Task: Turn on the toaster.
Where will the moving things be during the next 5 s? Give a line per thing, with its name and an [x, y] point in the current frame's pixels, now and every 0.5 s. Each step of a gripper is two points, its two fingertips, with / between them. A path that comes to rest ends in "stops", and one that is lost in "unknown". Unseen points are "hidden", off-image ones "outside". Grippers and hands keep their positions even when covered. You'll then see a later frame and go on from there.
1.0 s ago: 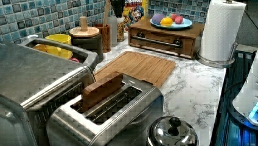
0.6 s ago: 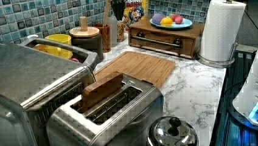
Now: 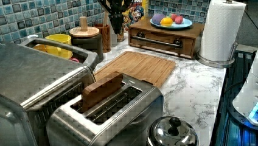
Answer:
brown toy bread slice: [103, 97] [103, 97] [103, 97] [103, 97] [103, 97] [103, 98] [103, 99] [103, 102] [103, 109] [101, 113] [101, 114]
black robot gripper: [116, 34]/[119, 34] [120, 45]/[123, 45] [127, 58]/[130, 58] [135, 61]/[137, 61] [142, 65]/[145, 64] [146, 71]/[149, 71] [149, 80]/[151, 79] [150, 88]/[152, 87] [148, 96]/[150, 95] [144, 103]/[146, 102] [143, 104]/[146, 104]

